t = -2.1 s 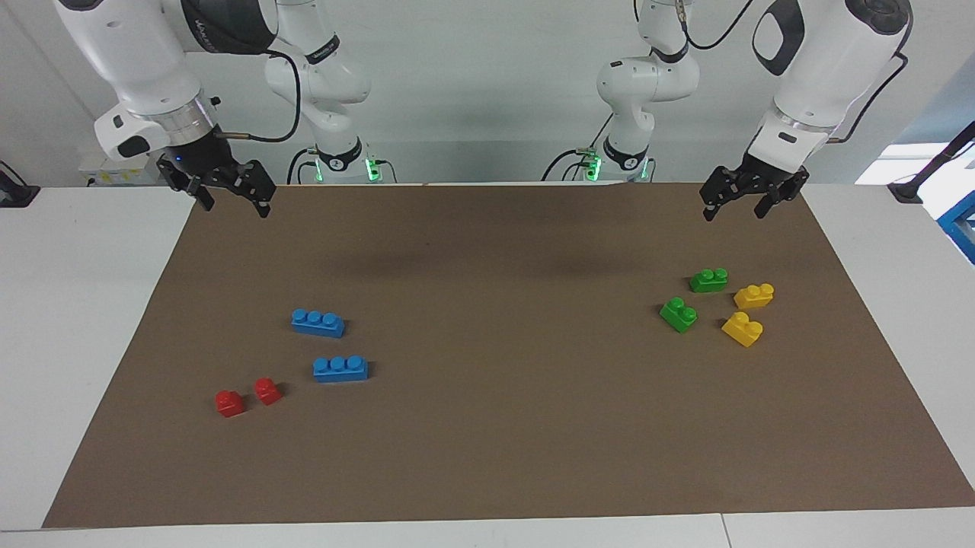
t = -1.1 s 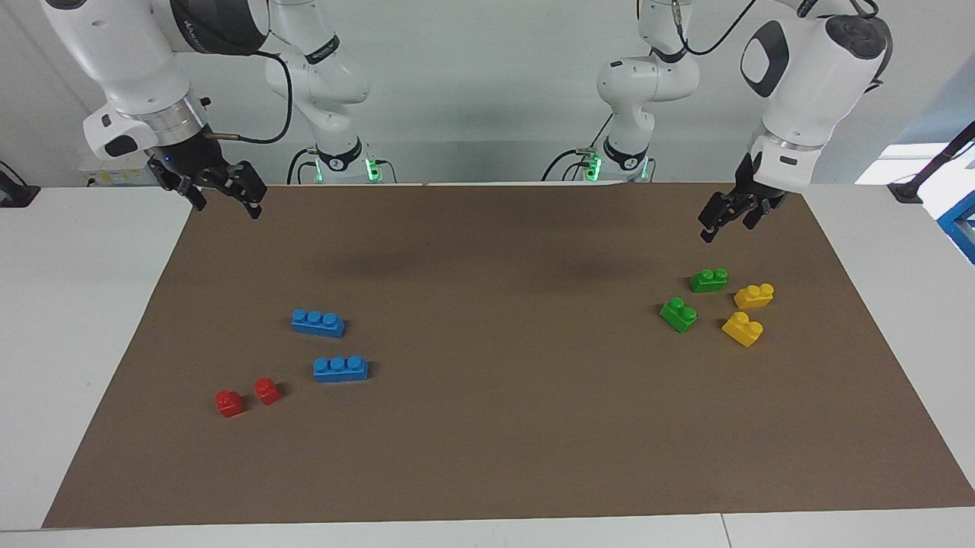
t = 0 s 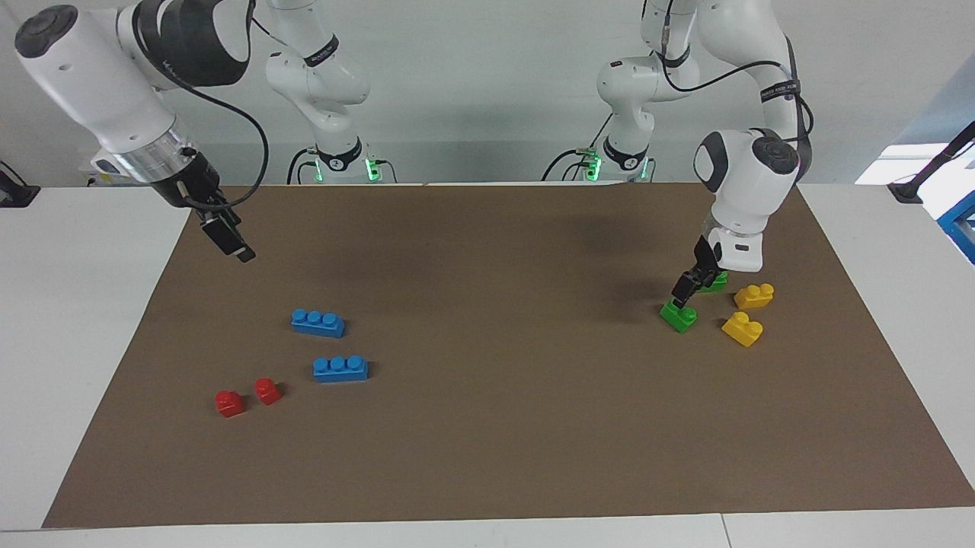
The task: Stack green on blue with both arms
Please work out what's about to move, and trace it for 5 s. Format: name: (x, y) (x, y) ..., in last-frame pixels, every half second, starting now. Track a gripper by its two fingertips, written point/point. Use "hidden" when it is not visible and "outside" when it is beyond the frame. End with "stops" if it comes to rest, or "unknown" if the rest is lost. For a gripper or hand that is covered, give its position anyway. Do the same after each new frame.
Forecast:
green toy brick: (678, 315) (678, 315) (678, 314) (678, 312) (678, 312) (674, 315) (673, 315) (676, 306) (633, 285) (605, 276) (592, 271)
long blue toy brick: (340, 368) (340, 368) (340, 368) (340, 368) (340, 368) (340, 368) (340, 368) (340, 368) (340, 368) (342, 375) (360, 372)
robot's left gripper: (681, 305)/(706, 285) (678, 321)/(702, 301) (678, 327)/(698, 305) (679, 336)/(697, 311) (680, 338)/(695, 315) (683, 333)/(690, 325) (683, 333)/(691, 324) (691, 323)/(695, 311) (650, 299)/(649, 286) (623, 289)/(619, 275) (612, 285)/(608, 271)
robot's right gripper: (236, 225)/(249, 256) (270, 278)/(264, 320) (295, 312)/(287, 357) (308, 321)/(303, 366) (321, 345)/(316, 388) (329, 352)/(325, 395) (330, 346)/(326, 389) (331, 355)/(325, 397) (334, 357)/(327, 395) (336, 367)/(333, 382) (343, 365)/(340, 381)

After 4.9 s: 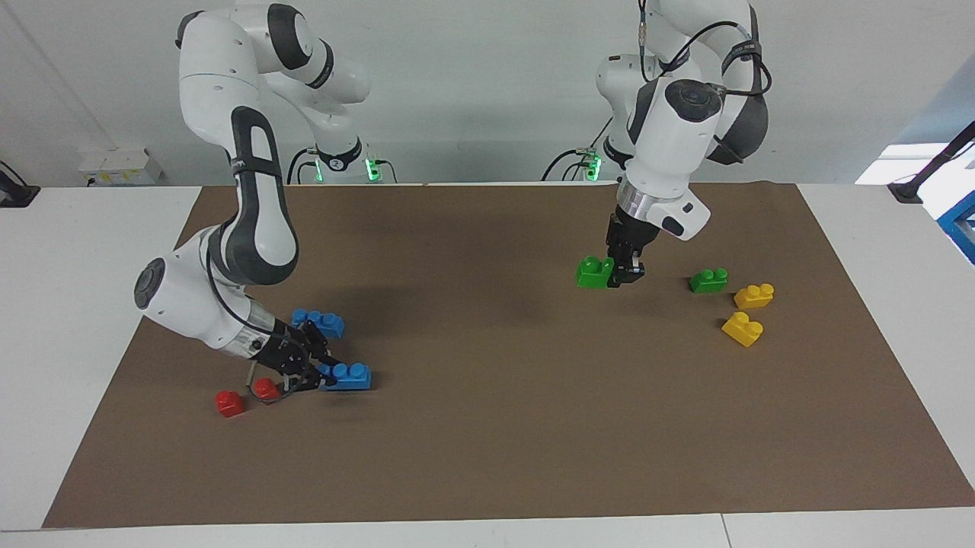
green toy brick: (594, 272) (586, 265) (581, 263) (576, 272) (572, 281) (568, 296) (557, 320) (543, 320) (535, 321) stops
long blue toy brick: (344, 378) (417, 354) (520, 331) stops
robot's left gripper: (614, 286)/(610, 272) (605, 279)/(601, 265) (600, 275)/(597, 262) (596, 275)/(593, 261) (591, 292)/(588, 278) (588, 307)/(585, 294) (576, 333)/(573, 318) (561, 331)/(559, 317) (553, 334)/(552, 320) stops
robot's right gripper: (338, 367)/(335, 382) (401, 346)/(399, 363) (516, 320)/(515, 335) (528, 325)/(527, 339) (527, 324)/(526, 338) (524, 325)/(523, 339) stops

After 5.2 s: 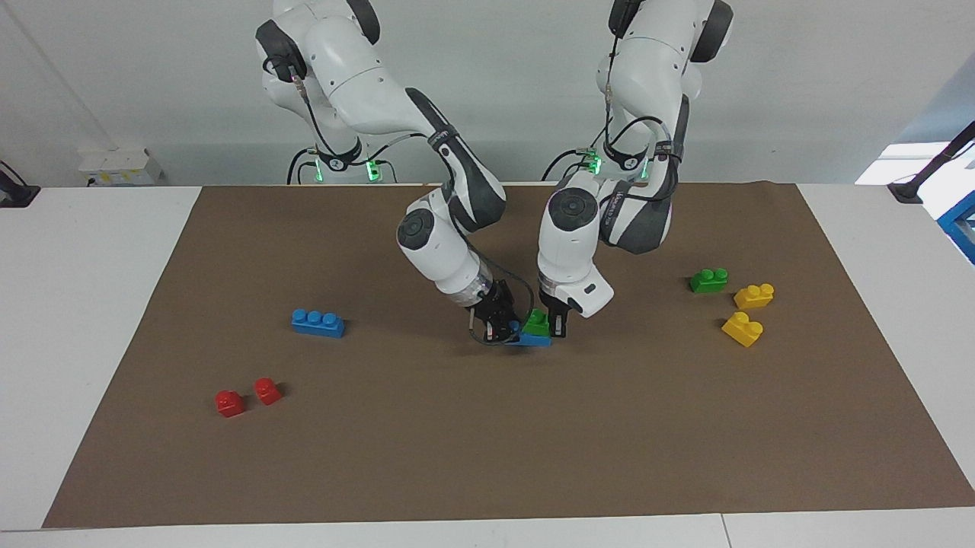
robot's left gripper: (555, 338)/(555, 324) (553, 336)/(553, 322) (551, 342)/(552, 314) (559, 342)/(559, 305) (610, 333)/(619, 296) (671, 315)/(695, 284) (708, 292)/(748, 274) (717, 249)/(764, 239) (708, 224)/(755, 217) stops
robot's right gripper: (518, 325)/(516, 341) (515, 314)/(512, 350) (514, 314)/(510, 351) (509, 318)/(504, 355) (476, 312)/(466, 353) (400, 298)/(396, 337) (302, 260)/(318, 288) (228, 228)/(274, 236) (230, 213)/(286, 209) (226, 208)/(282, 204) (227, 203)/(284, 200)

